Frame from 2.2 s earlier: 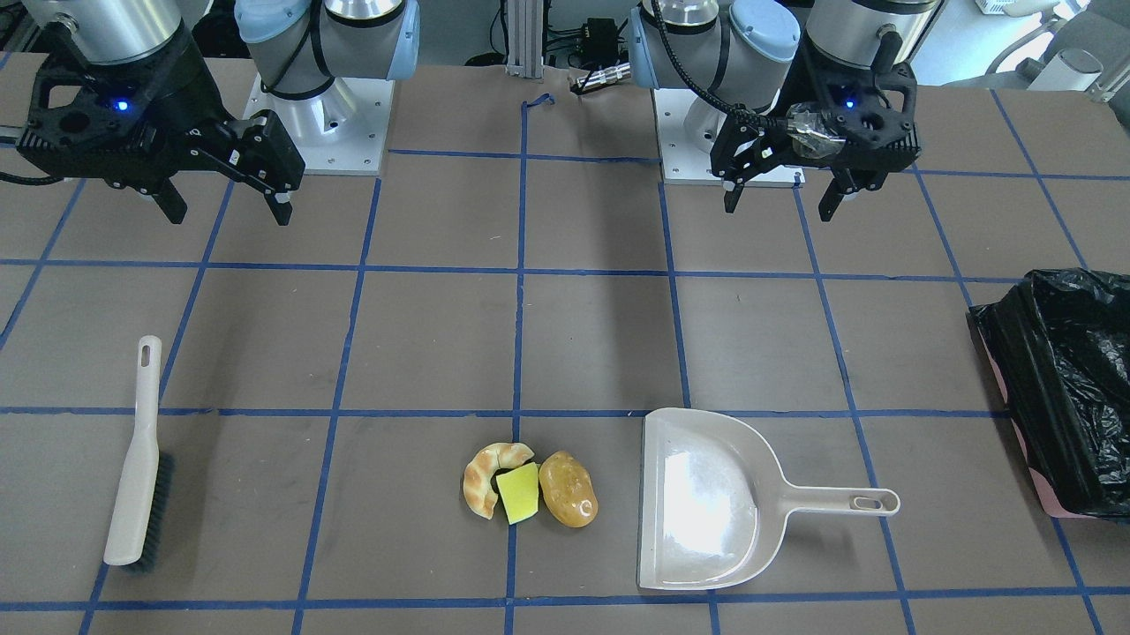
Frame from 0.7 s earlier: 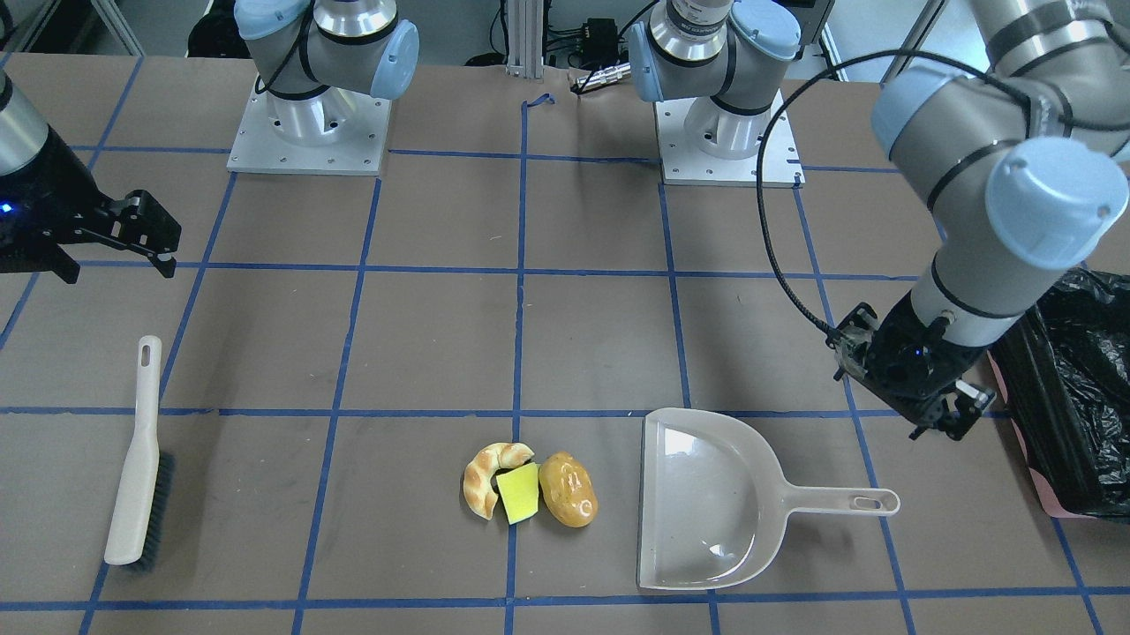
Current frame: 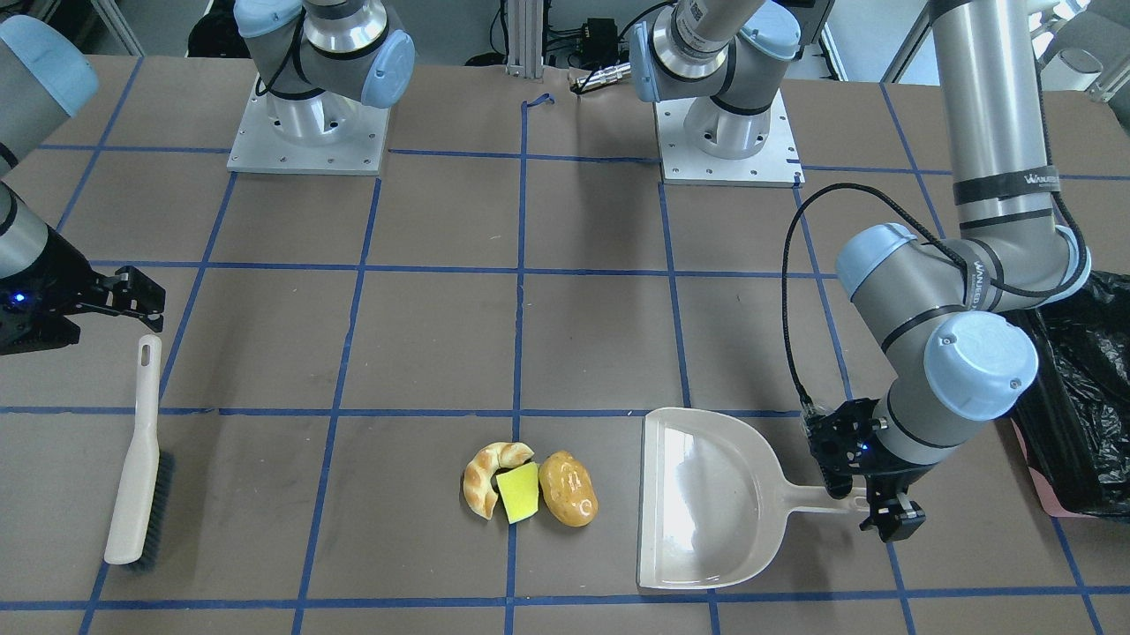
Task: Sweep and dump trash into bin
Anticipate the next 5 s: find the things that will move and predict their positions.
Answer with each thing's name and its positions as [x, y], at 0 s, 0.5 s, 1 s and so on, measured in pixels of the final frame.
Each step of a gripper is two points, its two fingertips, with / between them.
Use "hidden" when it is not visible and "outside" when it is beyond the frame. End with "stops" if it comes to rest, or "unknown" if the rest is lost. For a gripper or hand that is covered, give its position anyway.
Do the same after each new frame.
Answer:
white hand brush: [138, 466] [138, 466] [138, 466] [138, 466] [147, 469] [170, 476] [214, 475] [326, 445] [418, 428] [466, 437] [515, 447]
white dustpan: [731, 499] [731, 499] [727, 506] [722, 517] [718, 524] stops
curved croissant: [489, 476] [489, 476] [489, 476] [489, 476] [489, 476] [489, 476] [489, 476] [489, 476] [496, 479] [518, 489] [540, 499]
yellow sponge: [519, 492] [519, 492] [519, 492] [519, 492] [519, 492] [519, 492] [519, 492] [519, 492] [526, 494] [546, 502] [567, 509]
brown potato: [569, 489] [569, 489] [569, 489] [569, 489] [569, 489] [569, 489] [569, 489] [569, 489] [574, 489] [592, 490] [610, 490]
robot's left gripper: [863, 527]/[834, 459] [853, 538]/[832, 474] [839, 523]/[831, 499] [829, 515]/[827, 508] [822, 514]/[820, 508] [824, 512]/[822, 505] [818, 512]/[816, 506] stops
robot's right gripper: [158, 325]/[80, 335] [169, 356]/[96, 367] [182, 363]/[114, 373] [182, 371]/[121, 380] [169, 376]/[141, 380] [161, 382]/[141, 384] [248, 389]/[229, 389] [377, 364]/[359, 362] [459, 338]/[442, 334] [516, 338]/[499, 334] [582, 366]/[564, 361]

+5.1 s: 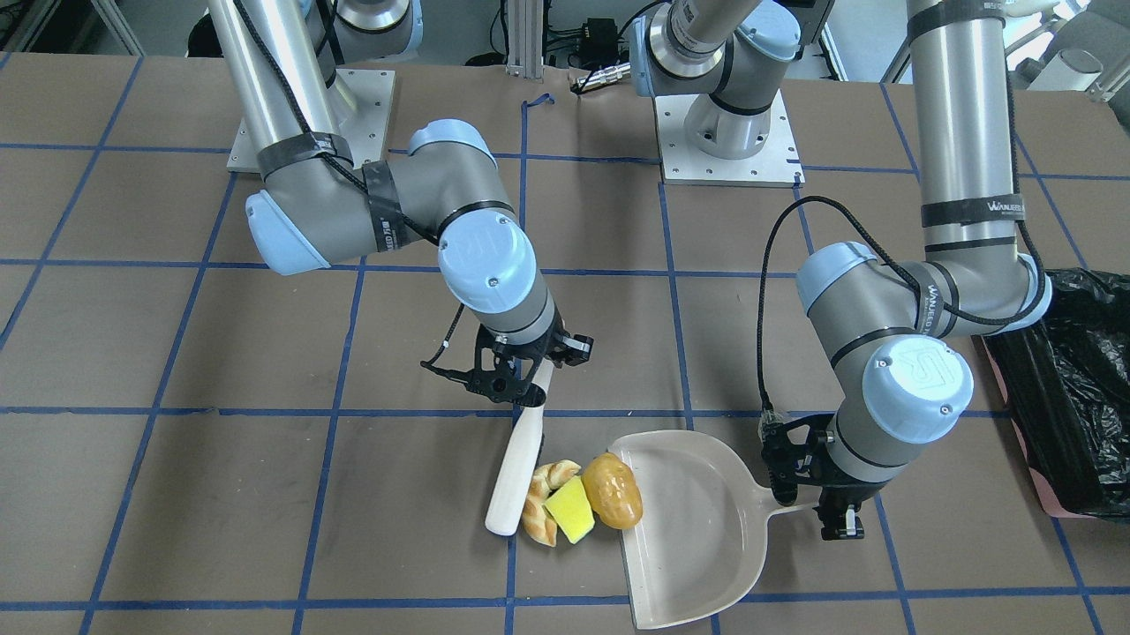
white hand brush: [523, 448] [593, 453] [654, 456] [596, 450] [520, 446] [346, 453] [250, 448] [157, 458] [119, 468] [124, 473] [128, 473]
white dustpan: [710, 524] [710, 524] [710, 524] [710, 524] [710, 524] [710, 525] [712, 531] [719, 535] [793, 532] [914, 526] [1012, 474]
curved croissant: [544, 501] [608, 514] [667, 526] [660, 527] [655, 528] [654, 529] [658, 538] [667, 548] [741, 553] [859, 554] [978, 502]
yellow sponge: [570, 510] [634, 522] [692, 533] [691, 535] [690, 537] [689, 539] [695, 547] [705, 556] [782, 558] [904, 555] hidden
brown potato: [613, 490] [670, 494] [722, 497] [721, 497] [720, 498] [719, 500] [724, 506] [731, 511] [801, 506] [913, 494] hidden
robot's left gripper: [810, 509]/[809, 502] [812, 510]/[810, 504] [812, 511]/[811, 504] [812, 511]/[811, 504] [810, 511]/[808, 504] [808, 515]/[806, 509] [813, 517]/[811, 511] [811, 517]/[808, 511] [856, 514]/[852, 508] [986, 495]/[980, 487] outside
robot's right gripper: [593, 367]/[576, 363] [658, 367]/[641, 364] [697, 360]/[679, 357] [667, 356]/[648, 351] [578, 351]/[559, 345] [401, 364]/[381, 359] [235, 346]/[215, 345] [167, 363]/[147, 363] [160, 383]/[141, 382] [165, 386]/[146, 386] [168, 386]/[149, 385]

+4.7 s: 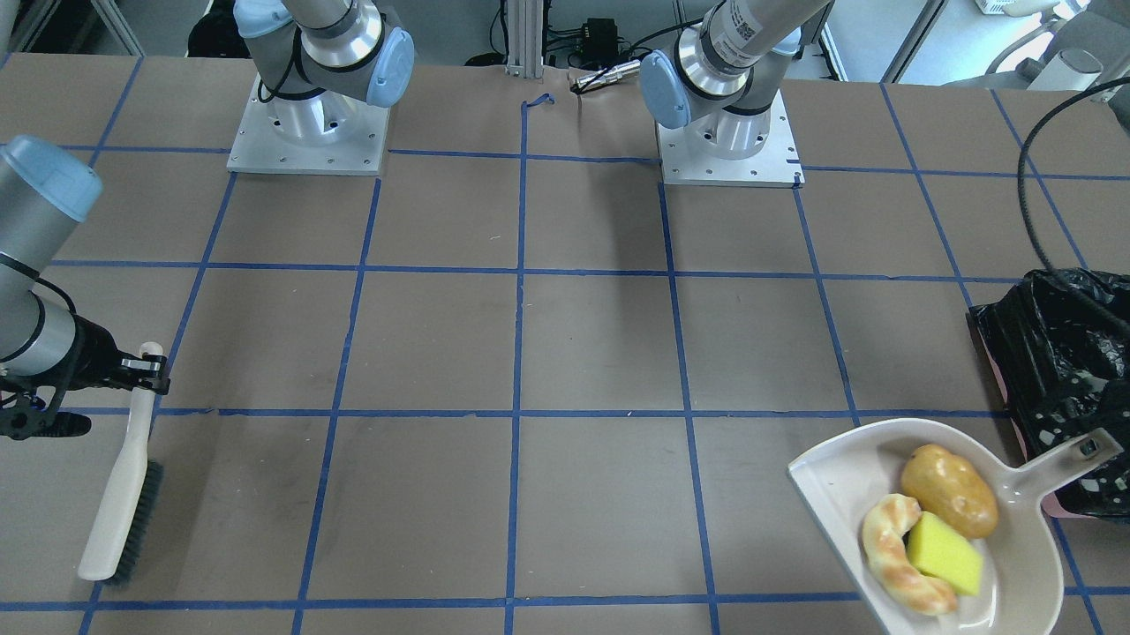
white dustpan: [953, 524] [1042, 450] [1123, 379] [1126, 359] [1126, 344] [1126, 331] [1126, 326] [1126, 346] [1126, 367] [1065, 423] [939, 516]
curved croissant: [899, 554] [1017, 476] [1126, 404] hidden hidden hidden [1112, 386] hidden hidden hidden hidden
yellow sponge: [945, 554] hidden hidden hidden hidden hidden hidden hidden hidden [1105, 429] [1105, 429]
brown potato: [950, 490] hidden hidden hidden hidden hidden hidden hidden hidden [1073, 372] [1073, 372]
robot's left gripper: [1039, 480]/[1033, 473] outside outside outside outside outside outside outside outside outside [1059, 551]/[1055, 543]
robot's right gripper: [166, 386]/[148, 385] [170, 386]/[151, 386] [177, 389]/[145, 388] [173, 377]/[104, 375] [138, 278]/[57, 275] [123, 244]/[37, 240] [150, 230]/[60, 223] [248, 224]/[153, 230] [273, 210]/[178, 218] [275, 202]/[181, 204] [282, 190]/[190, 192]

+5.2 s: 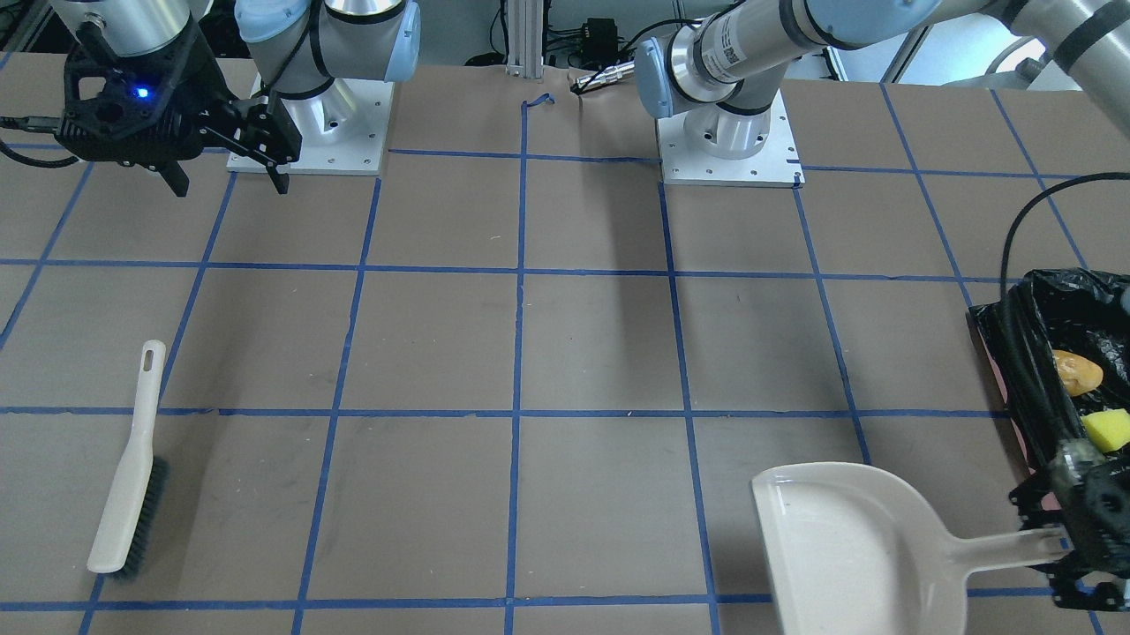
white dustpan: [885, 556] [821, 547] [758, 538] [736, 518] [729, 513] stops
robot's left gripper: [979, 570]/[975, 561] [875, 558]/[873, 550] [848, 543]/[846, 535] [836, 522]/[834, 515] [823, 524]/[819, 501] [861, 554]/[833, 472] [827, 452]/[763, 372] [759, 327]/[665, 284] [736, 228]/[644, 211] [731, 219]/[645, 205] [731, 216]/[647, 202]

